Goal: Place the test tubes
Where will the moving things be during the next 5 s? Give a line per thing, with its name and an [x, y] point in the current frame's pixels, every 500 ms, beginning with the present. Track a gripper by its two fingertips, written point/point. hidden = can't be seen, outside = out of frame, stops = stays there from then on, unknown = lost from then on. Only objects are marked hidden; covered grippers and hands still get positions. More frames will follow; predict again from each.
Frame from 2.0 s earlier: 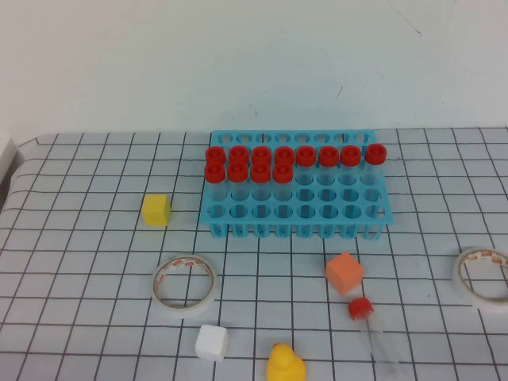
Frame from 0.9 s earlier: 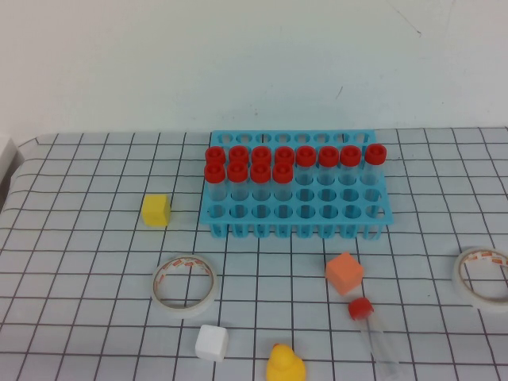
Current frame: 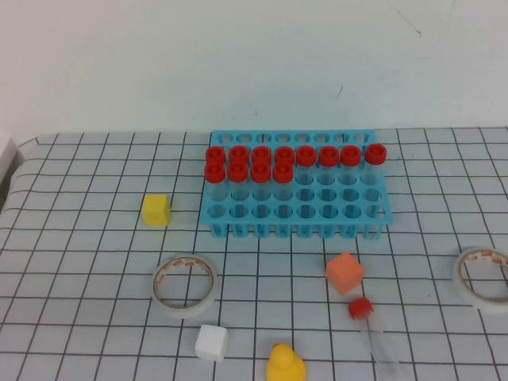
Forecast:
clear test tube with red cap: [375, 341] [375, 341] [375, 341] [375, 341] [374, 341] [371, 341] [355, 274] [306, 201] [222, 190] [203, 217] [187, 223]
left gripper: outside [41, 321]/[48, 326] [58, 339]/[66, 344] [60, 340]/[68, 345] [64, 337]/[71, 342] [72, 329]/[79, 334] [63, 265]/[70, 273] [83, 177]/[95, 191] [120, 152]/[156, 179] [145, 167]/[191, 198] [140, 167]/[181, 190]
right gripper: outside outside outside [383, 346]/[417, 333] [363, 342]/[395, 332] [363, 344]/[386, 334] [353, 284]/[369, 270] [299, 218]/[324, 203] [204, 206]/[236, 183] [186, 231]/[213, 203] [169, 237]/[196, 208]

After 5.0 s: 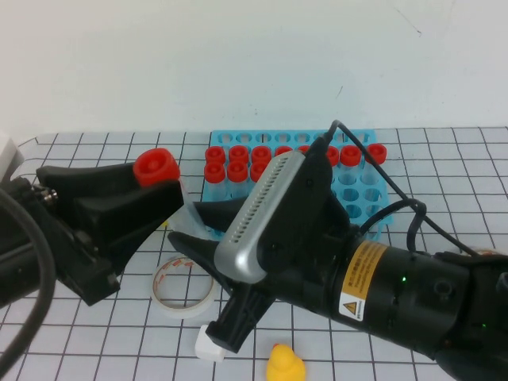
clear test tube with red cap: [187, 223] [181, 226] [176, 229] [167, 233] [156, 220] [144, 197] [124, 178] [90, 165] [75, 178] [172, 164] [273, 137]
left gripper: [140, 167]/[181, 190] [137, 168]/[183, 193] [135, 169]/[185, 195] [138, 172]/[184, 196] [133, 161]/[177, 185] [122, 142]/[165, 166] [102, 126]/[145, 149] [66, 116]/[111, 134] [50, 130]/[95, 142] [148, 117]/[191, 128] [254, 101]/[291, 107]
right gripper: [169, 237]/[196, 208] [165, 242]/[192, 212] [160, 247]/[189, 217] [147, 272]/[182, 228] outside outside outside outside outside outside outside

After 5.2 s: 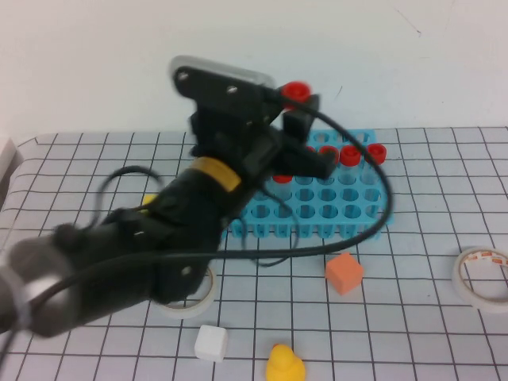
clear test tube with red cap: [297, 130] [314, 153] [306, 160] [306, 164] [304, 166] [310, 169] [312, 174] [310, 183] [306, 190] stops
left gripper: [281, 100]/[314, 103] [302, 132]/[332, 131] [294, 141]/[323, 139] [293, 144]/[321, 143] [291, 146]/[319, 144] [298, 150]/[326, 149] [302, 156]/[328, 156] [295, 144]/[329, 144] [283, 108]/[327, 107] [180, 83]/[212, 87] [51, 141]/[62, 152]

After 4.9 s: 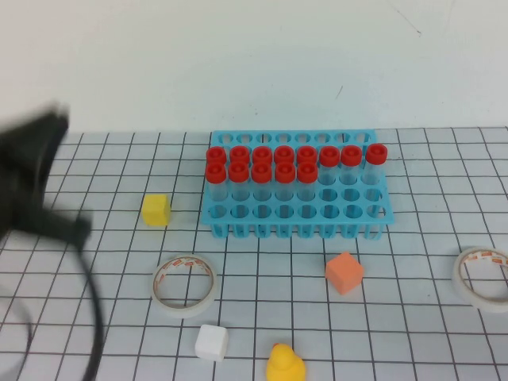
left gripper: [56, 108]/[67, 121] [32, 273]/[43, 279] [16, 338]/[27, 341] [3, 378]/[14, 379] outside outside outside outside outside outside outside

